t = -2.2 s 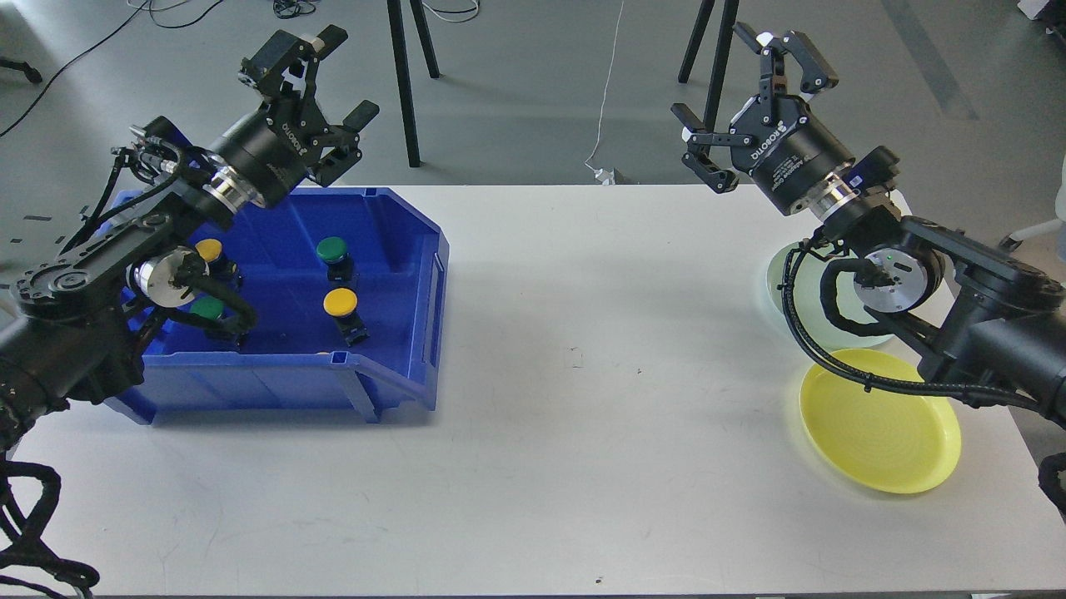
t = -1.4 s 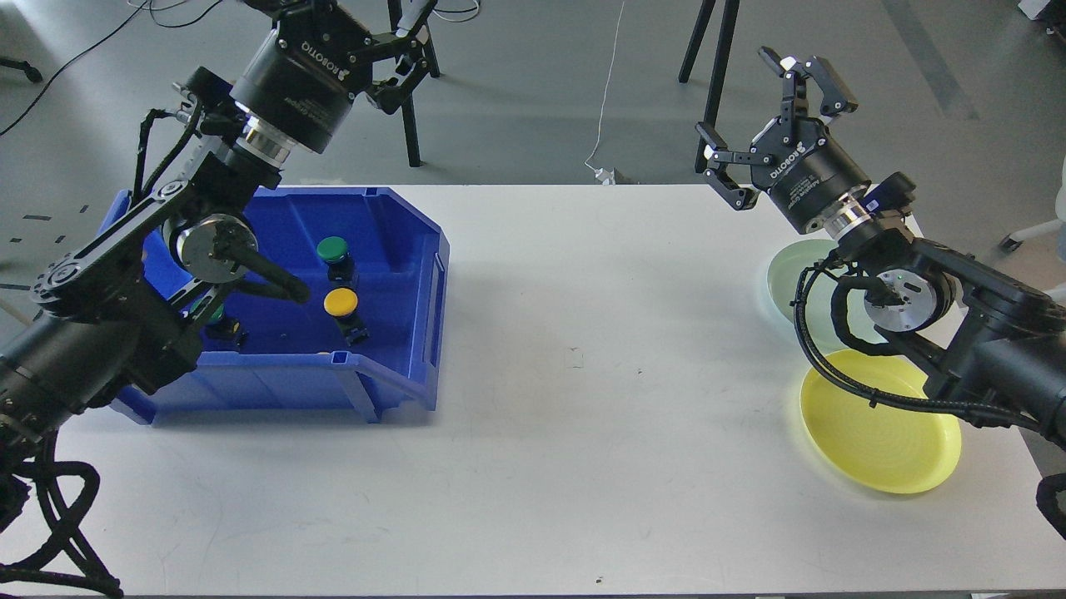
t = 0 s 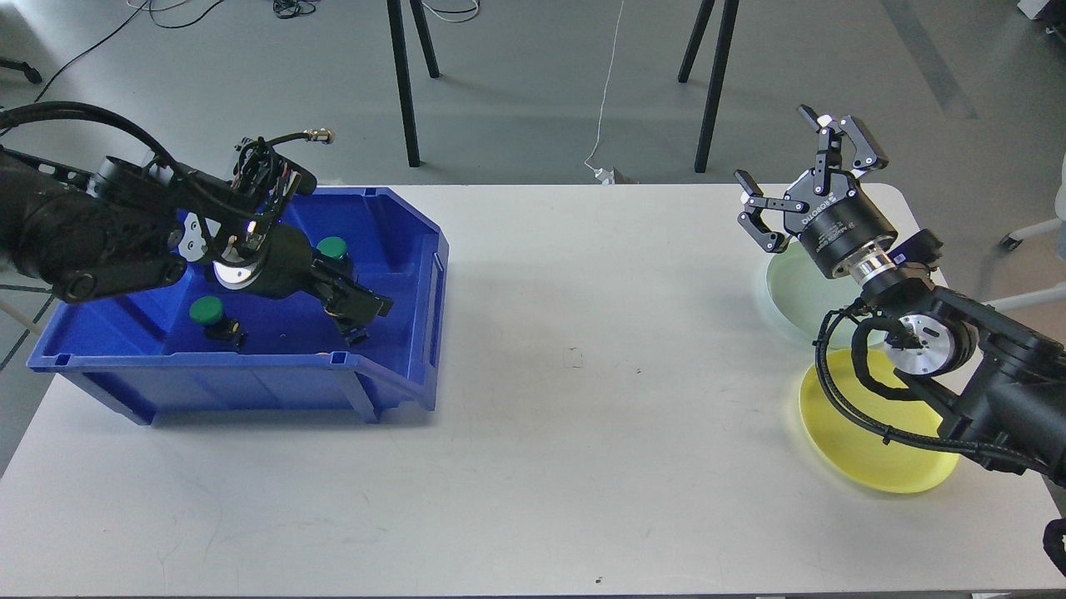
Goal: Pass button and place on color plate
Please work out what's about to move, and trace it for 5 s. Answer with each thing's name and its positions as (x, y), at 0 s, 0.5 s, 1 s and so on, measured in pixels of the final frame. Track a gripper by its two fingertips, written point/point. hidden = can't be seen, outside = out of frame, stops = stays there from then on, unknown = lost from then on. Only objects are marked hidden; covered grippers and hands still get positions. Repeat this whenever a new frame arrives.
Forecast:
yellow push button: (346, 316) (347, 316) (349, 315) (379, 221) (565, 166) (718, 205) (727, 228) stops
robot's left gripper: (378, 310)/(332, 279) (353, 319)/(306, 290) (346, 315)/(334, 308) (337, 248)/(336, 248) (543, 96)/(542, 97) (699, 219)/(698, 220) stops
robot's right gripper: (802, 110)/(742, 169) (802, 117)/(742, 175) (802, 126)/(744, 183) (806, 133)/(747, 190) (892, 111)/(818, 160) (844, 188)/(783, 254) (803, 192)/(739, 268) (749, 192)/(693, 260) (755, 191)/(699, 256) (733, 203)/(707, 233) (718, 215)/(718, 215)

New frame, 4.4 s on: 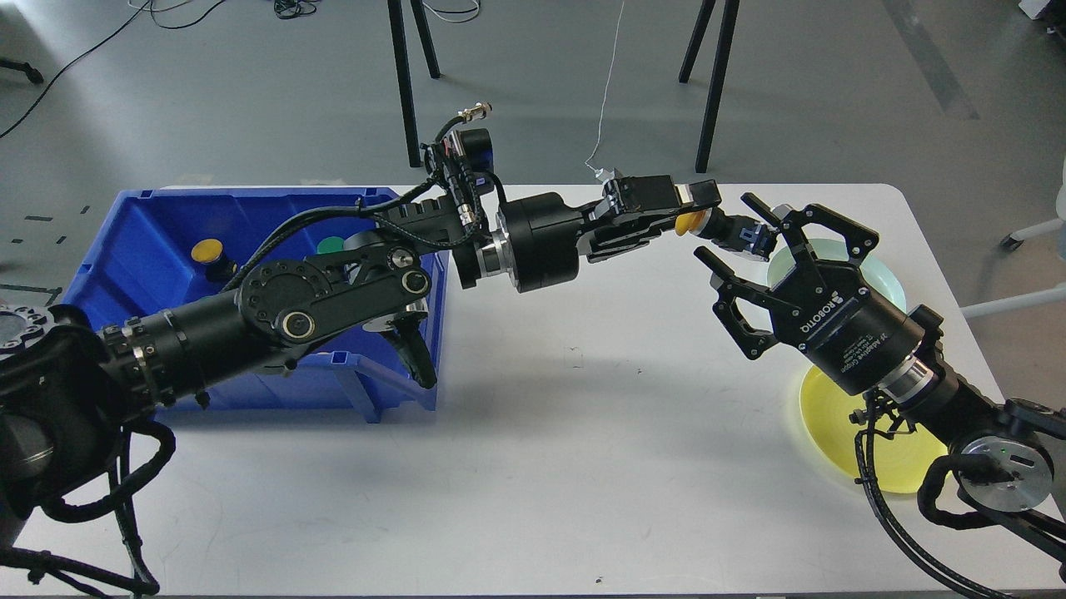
yellow push button: (728, 230) (730, 225) (732, 220) (801, 251) (941, 327) (948, 384) (910, 402) (857, 425) (846, 426) stops
robot's left gripper: (703, 219)/(702, 220) (703, 219)/(702, 220) (712, 190)/(684, 225) (712, 188)/(683, 224) (712, 187)/(684, 224) (718, 188)/(689, 225) (718, 188)/(689, 225) (718, 188)/(689, 225) (649, 128)/(629, 176) (417, 217)/(383, 226) (286, 272)/(238, 259)
robot's right gripper: (736, 202)/(706, 236) (719, 215)/(718, 216) (727, 202)/(726, 202) (760, 209)/(760, 209) (953, 321)/(953, 321) (961, 369)/(962, 369) (917, 384)/(924, 393) (899, 377)/(918, 402) (917, 186)/(884, 238) (989, 67)/(880, 129) (982, 100)/(880, 158)

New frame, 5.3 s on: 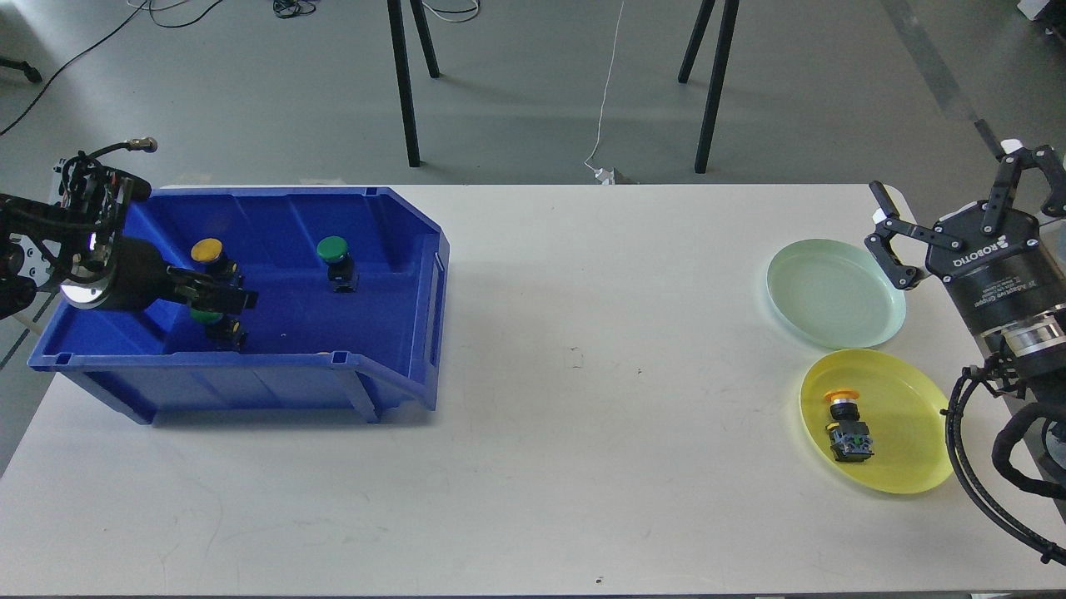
green push button: (218, 323) (218, 323) (218, 320) (328, 168) (552, 178) (687, 212) (685, 211) (680, 217) (682, 218) (702, 210) (917, 245)
robot's left gripper: (244, 306)/(192, 291) (218, 325)/(172, 313) (201, 316)/(196, 315) (284, 181)/(281, 181) (629, 198)/(626, 201) (656, 217)/(653, 220) (655, 218)/(652, 220) (653, 217)/(650, 219) (660, 210)/(640, 226) (663, 195)/(635, 221) (663, 190)/(635, 217)
robot's right gripper: (980, 122)/(881, 178) (978, 124)/(879, 179) (977, 133)/(880, 187) (982, 133)/(884, 187) (995, 151)/(906, 215) (806, 177)/(739, 245) (724, 188)/(669, 252) (673, 203)/(668, 209) (675, 204)/(675, 204) (687, 198)/(687, 199) (932, 220)/(932, 220)

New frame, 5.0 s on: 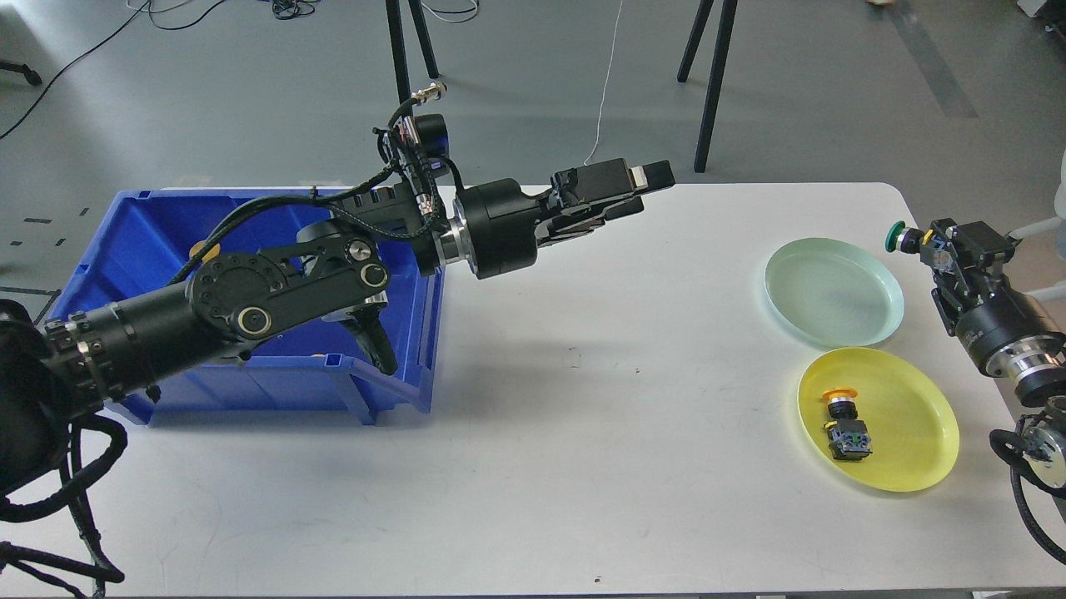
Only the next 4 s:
green push button: (924, 246) (858, 265) (862, 271) (864, 273) (865, 274) (866, 278) (853, 292) (815, 303) (815, 303)
robot's left gripper: (663, 190)/(635, 217) (660, 187)/(633, 216) (655, 184)/(631, 215) (655, 184)/(631, 215) (655, 184)/(631, 216) (655, 183)/(631, 215) (655, 183)/(631, 215) (609, 129)/(595, 174) (351, 57)/(406, 127)
robot's right gripper: (935, 223)/(935, 223) (864, 249)/(865, 253) (864, 252)/(873, 267) (864, 255)/(875, 274) (867, 250)/(879, 272) (870, 248)/(882, 271) (870, 247)/(883, 273) (876, 159)/(859, 209) (835, 54)/(757, 128)

